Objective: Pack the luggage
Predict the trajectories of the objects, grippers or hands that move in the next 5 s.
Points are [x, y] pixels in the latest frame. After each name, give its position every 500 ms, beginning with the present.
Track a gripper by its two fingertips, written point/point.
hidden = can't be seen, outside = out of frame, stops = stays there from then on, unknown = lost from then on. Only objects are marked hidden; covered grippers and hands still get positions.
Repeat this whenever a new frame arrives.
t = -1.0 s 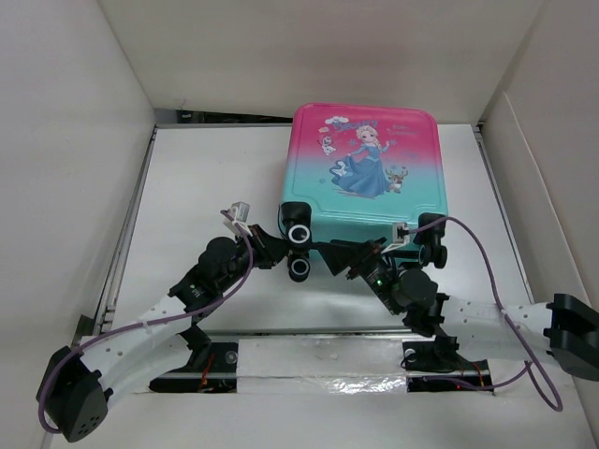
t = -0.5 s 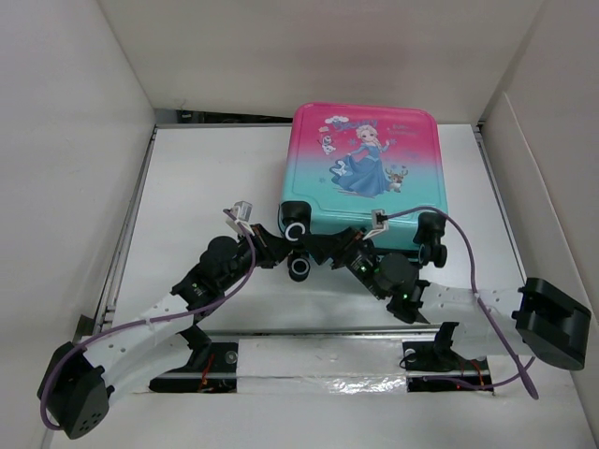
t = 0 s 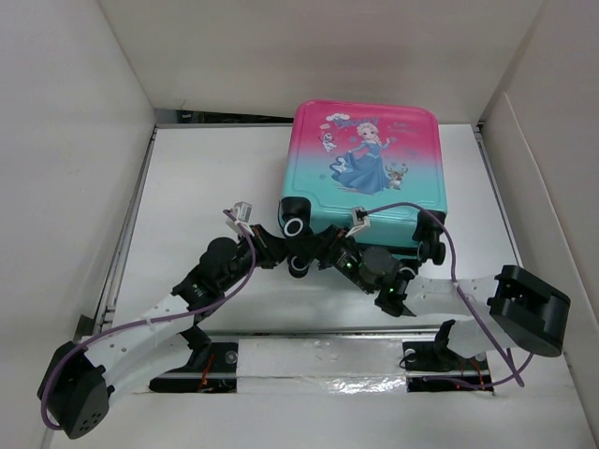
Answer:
pink and teal suitcase: [363, 180] [363, 177] [363, 177] [362, 176] [360, 175] [362, 175] [364, 175] [365, 175] [364, 176] [356, 173] [352, 173]
robot's left gripper: [294, 241]/[295, 241] [288, 239]/[289, 239] [285, 240]/[286, 240] [281, 240]/[283, 240] [281, 237]/[283, 237] [279, 241]/[289, 242] [286, 235]/[296, 236] [288, 231]/[291, 231] [277, 223]/[280, 223] [262, 202]/[267, 200] [205, 200]/[223, 187]
robot's right gripper: [287, 236]/[300, 237] [289, 230]/[303, 233] [293, 217]/[304, 220] [287, 216]/[300, 219] [287, 217]/[299, 220] [295, 220]/[306, 222] [297, 221]/[308, 223] [299, 221]/[309, 222] [319, 237]/[327, 237] [342, 251]/[342, 251] [342, 239]/[353, 233]

